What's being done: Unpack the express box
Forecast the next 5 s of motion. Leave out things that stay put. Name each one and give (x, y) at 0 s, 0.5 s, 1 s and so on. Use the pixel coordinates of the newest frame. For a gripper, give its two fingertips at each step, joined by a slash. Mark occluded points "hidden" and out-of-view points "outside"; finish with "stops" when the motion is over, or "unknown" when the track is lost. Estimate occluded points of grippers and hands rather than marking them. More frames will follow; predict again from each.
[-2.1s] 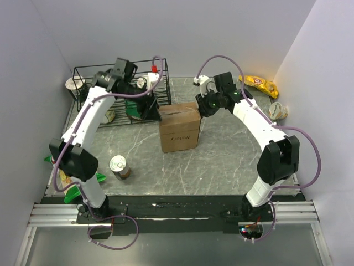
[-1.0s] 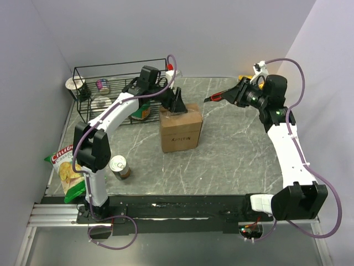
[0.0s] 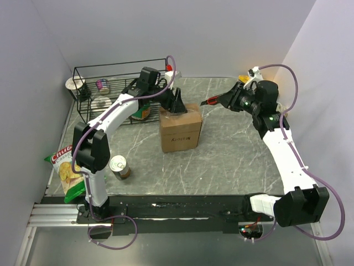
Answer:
red utility knife: (217, 99) (216, 99) (215, 99) (215, 100) (215, 101) (216, 103) (217, 105) (218, 110) (220, 119) (220, 102) (217, 96)
robot's right gripper: (217, 98)/(220, 99) (216, 97)/(219, 98) (214, 98)/(217, 98) (213, 99)/(216, 100) (213, 101)/(216, 102) (214, 103)/(218, 103) (215, 105)/(219, 106) (217, 110)/(220, 110) (219, 119)/(223, 118) (220, 102)/(223, 101) (215, 98)/(218, 98)

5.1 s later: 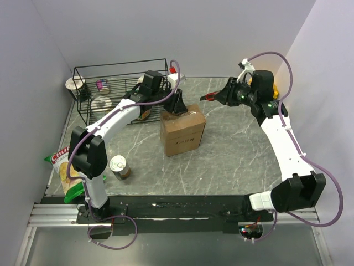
red utility knife: (216, 96) (216, 97) (215, 98) (214, 100) (215, 100) (217, 103) (218, 106) (223, 109) (234, 110) (234, 130) (226, 145)
robot's left gripper: (185, 108)/(187, 111) (185, 108)/(187, 111) (185, 108)/(187, 111) (185, 108)/(187, 111) (185, 108)/(188, 111) (186, 109)/(189, 111) (186, 109)/(188, 111) (184, 109)/(187, 111) (183, 107)/(186, 109) (183, 108)/(188, 116) (179, 110)/(183, 119)
robot's right gripper: (215, 96)/(218, 96) (214, 96)/(217, 97) (214, 99)/(217, 99) (213, 100)/(217, 100) (214, 102)/(217, 101) (215, 104)/(219, 104) (217, 109)/(221, 109) (217, 111)/(221, 110) (231, 122)/(235, 121) (232, 134)/(234, 131) (224, 150)/(229, 133)

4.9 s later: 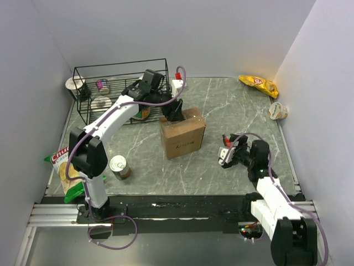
red utility knife: (228, 144) (214, 153) stops
robot's left gripper: (181, 111)/(184, 119) (167, 111)/(169, 116) (167, 115)/(168, 117) (167, 117)/(168, 119) (167, 117)/(168, 119) (167, 117)/(168, 119) (172, 122)/(173, 123) (169, 119)/(170, 120) (163, 111)/(168, 118) (170, 105)/(176, 120) (175, 114)/(177, 122)
robot's right gripper: (225, 151)/(230, 135) (209, 122)/(214, 102) (186, 119)/(186, 103) (183, 129)/(180, 115) (179, 129)/(175, 117) (181, 134)/(178, 124) (189, 143)/(187, 132) (190, 149)/(190, 146) (191, 144)/(192, 141) stops

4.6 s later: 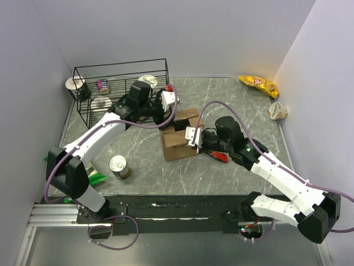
brown cardboard box: (181, 136) (181, 134) (180, 135) (182, 136) (183, 137) (183, 131) (182, 124) (181, 123) (181, 123) (183, 122) (184, 124)
slim silver box: hidden hidden hidden hidden (189, 139) (187, 133) (185, 126) (185, 124) (185, 124) stops
robot's left gripper: (170, 108)/(176, 123) (175, 114)/(177, 121) (176, 108)/(176, 108) (177, 110)/(177, 110) (177, 111)/(177, 111) (174, 114)/(174, 114) (173, 104)/(173, 104) (177, 108)/(177, 108) (176, 107)/(176, 107) (177, 108)/(177, 108) (179, 110)/(179, 110)
robot's right gripper: (190, 143)/(191, 140) (190, 144)/(191, 141) (193, 146)/(193, 143) (190, 122)/(195, 107) (189, 129)/(189, 129) (193, 144)/(193, 139) (195, 129)/(199, 113) (186, 124)/(193, 111) (199, 111)/(204, 105) (200, 113)/(205, 108) (206, 114)/(208, 113)

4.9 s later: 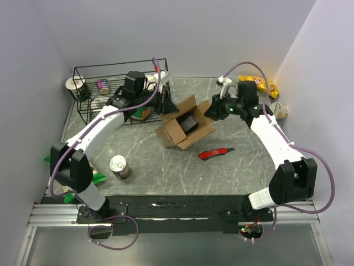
brown cardboard box: (184, 124) (183, 125) (183, 125) (182, 125) (183, 128) (184, 131) (184, 132) (182, 128) (184, 133) stops
slim silver box: (188, 124) (187, 124) (186, 124) (185, 124) (185, 125) (186, 127) (187, 128) (186, 124) (186, 132) (186, 135) hidden
robot's left gripper: (178, 110)/(178, 110) (179, 111)/(179, 111) (180, 112)/(180, 112) (180, 113)/(180, 113) (179, 114)/(179, 114) (181, 121)/(181, 121) (180, 122)/(180, 122) (179, 112)/(179, 112) (177, 117)/(177, 117) stops
robot's right gripper: (205, 114)/(208, 112) (207, 114)/(208, 114) (205, 113)/(206, 115) (202, 112)/(204, 118) (200, 111)/(203, 115) (208, 99)/(216, 99) (199, 114)/(205, 108) (197, 132)/(198, 126) (192, 135)/(190, 125) (195, 146)/(192, 135) (195, 142)/(190, 129)

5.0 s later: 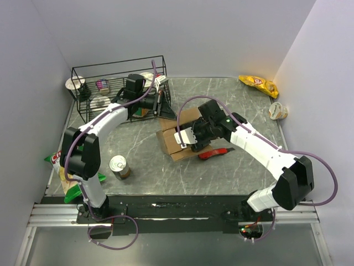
brown cardboard box: (184, 134) (183, 133) (183, 133) (184, 133) (184, 133) (184, 133) (182, 132) (188, 136) (188, 133) (186, 129) (185, 126)
slim silver box: hidden hidden hidden hidden hidden hidden hidden hidden (192, 123) (222, 90) (241, 123)
robot's left gripper: (179, 119)/(179, 119) (178, 117)/(178, 117) (178, 118)/(178, 118) (179, 112)/(179, 112) (179, 117)/(179, 117) (177, 116)/(177, 116) (175, 117)/(175, 117) (177, 117)/(177, 117) (176, 115)/(176, 115) (171, 112)/(171, 112) (172, 109)/(172, 109)
robot's right gripper: (195, 142)/(190, 129) (192, 137)/(188, 129) (190, 129)/(190, 129) (197, 138)/(193, 125) (199, 143)/(192, 128) (197, 136)/(190, 123) (193, 133)/(186, 123) (197, 130)/(194, 126) (205, 124)/(202, 117) (242, 92)/(248, 86) (248, 132)/(254, 132)

